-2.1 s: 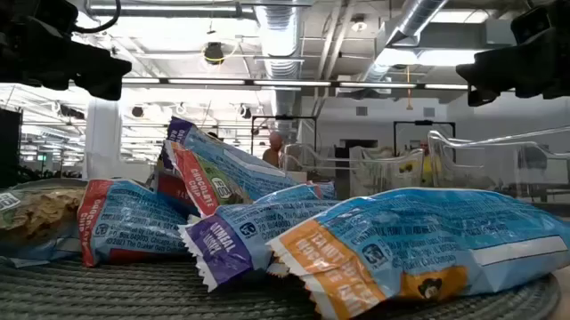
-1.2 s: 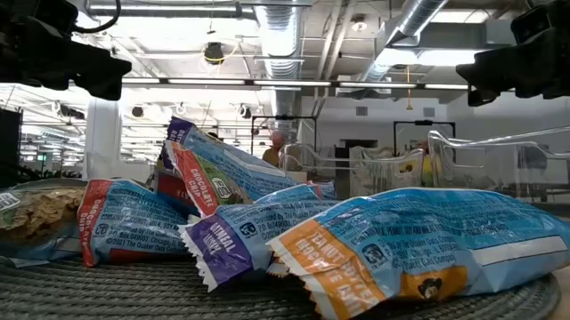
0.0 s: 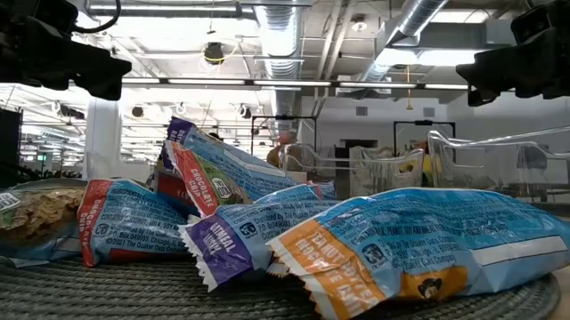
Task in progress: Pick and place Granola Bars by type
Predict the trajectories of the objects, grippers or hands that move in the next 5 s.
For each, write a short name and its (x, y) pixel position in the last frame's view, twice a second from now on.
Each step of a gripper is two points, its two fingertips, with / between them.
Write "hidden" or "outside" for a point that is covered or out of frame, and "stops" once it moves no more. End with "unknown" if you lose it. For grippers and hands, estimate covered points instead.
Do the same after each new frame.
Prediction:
blue-wrapped granola bar: (58, 199) (58, 199) (58, 199) (58, 199) (58, 199) (58, 199) (58, 199) (58, 201) (64, 196) (105, 147) (167, 73)
robot's left gripper: (129, 66)/(109, 57) (134, 67)/(117, 54) (153, 76)/(144, 66) (183, 80)/(175, 68) (174, 91)/(172, 77) (128, 153)/(136, 144) (88, 195)/(99, 190) (78, 217)/(88, 216) (85, 220)/(89, 219) (151, 142)/(152, 140) (176, 78)/(178, 77)

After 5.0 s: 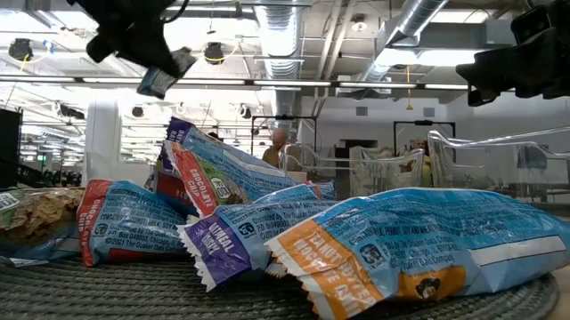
blue-wrapped granola bar: (167, 73) (134, 122) (134, 149) hidden hidden hidden hidden hidden hidden hidden hidden
robot's left gripper: (176, 78)/(178, 77) (140, 126)/(142, 126) (137, 152)/(140, 153) (129, 158)/(143, 162) (181, 121)/(187, 121) (183, 64)/(165, 44) (238, 37)/(225, 9) (248, 97)/(247, 82) (251, 162)/(253, 163) (246, 177)/(247, 181) (237, 201)/(237, 201)

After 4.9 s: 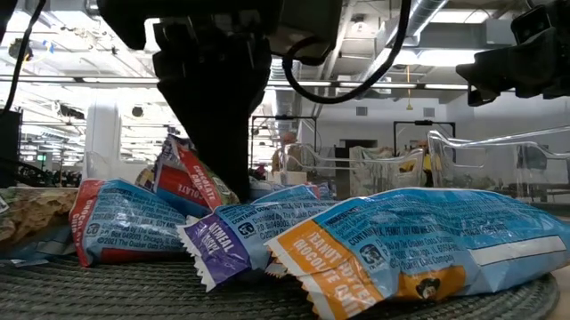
blue and purple granola bar: (236, 186) (239, 138) (243, 90) (243, 64) (216, 81) (174, 114) (158, 147) (145, 173) (145, 173) (145, 174) hidden
robot's left gripper: (237, 202)/(237, 203) (259, 133)/(259, 133) (228, 65)/(228, 65) (249, 75)/(249, 75) (215, 76)/(215, 76) (166, 130)/(166, 130) (153, 171)/(153, 171) (150, 179)/(152, 179) (150, 178)/(152, 178) (149, 181)/(151, 181) (150, 178)/(164, 179)

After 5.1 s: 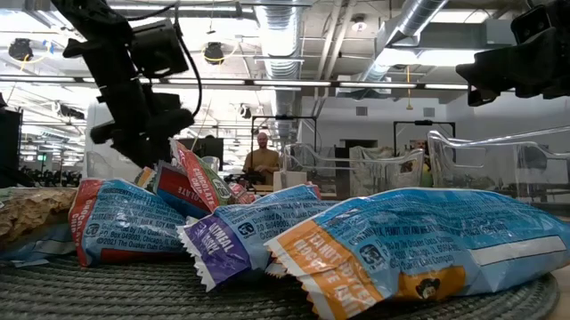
blue and orange granola bar: hidden hidden hidden hidden hidden hidden hidden (237, 104) (272, 68) (278, 82) (316, 93)
robot's left gripper: (156, 175)/(170, 175) (198, 120)/(203, 118) (159, 116)/(154, 104) (144, 182)/(149, 179) (126, 208)/(131, 209) (127, 212)/(130, 213) (167, 196)/(168, 195) (256, 101)/(257, 100) (282, 53)/(284, 53) (284, 78)/(287, 76) (322, 90)/(325, 89)

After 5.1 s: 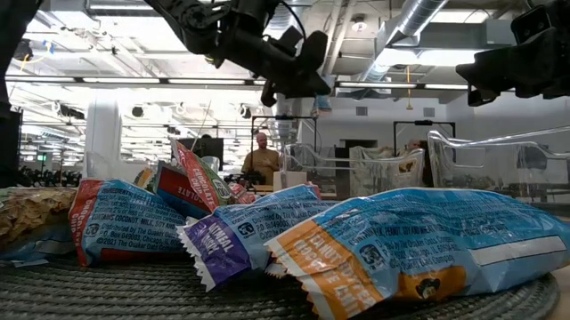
blue and orange granola bar: (323, 95) (316, 121) (309, 147) (308, 162) hidden hidden hidden hidden hidden hidden hidden
robot's left gripper: (326, 93)/(329, 92) (311, 113)/(315, 111) (309, 148)/(313, 146) (308, 152)/(318, 146) (309, 151)/(322, 144) (332, 131)/(342, 130) (354, 123)/(352, 135) (355, 125)/(335, 145) (387, 124)/(353, 143) (428, 158)/(389, 181) (421, 206)/(382, 224)

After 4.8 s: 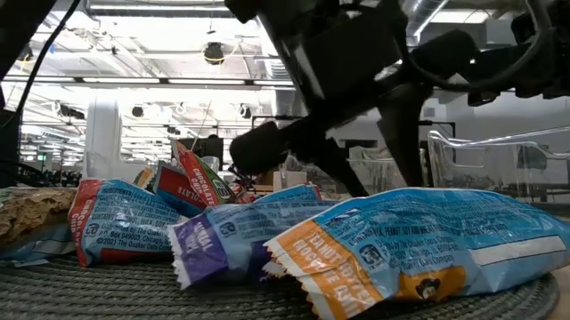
blue and orange granola bar: hidden hidden hidden (379, 118) (359, 97) (343, 110) (336, 124) (332, 137) (329, 150) hidden hidden
robot's left gripper: (423, 197)/(384, 217) (416, 216)/(380, 233) (396, 223)/(394, 224) (391, 158)/(388, 159) (364, 99)/(362, 101) (342, 109)/(342, 110) (337, 132)/(337, 133) (334, 154)/(333, 155) (334, 152)/(332, 158) stops

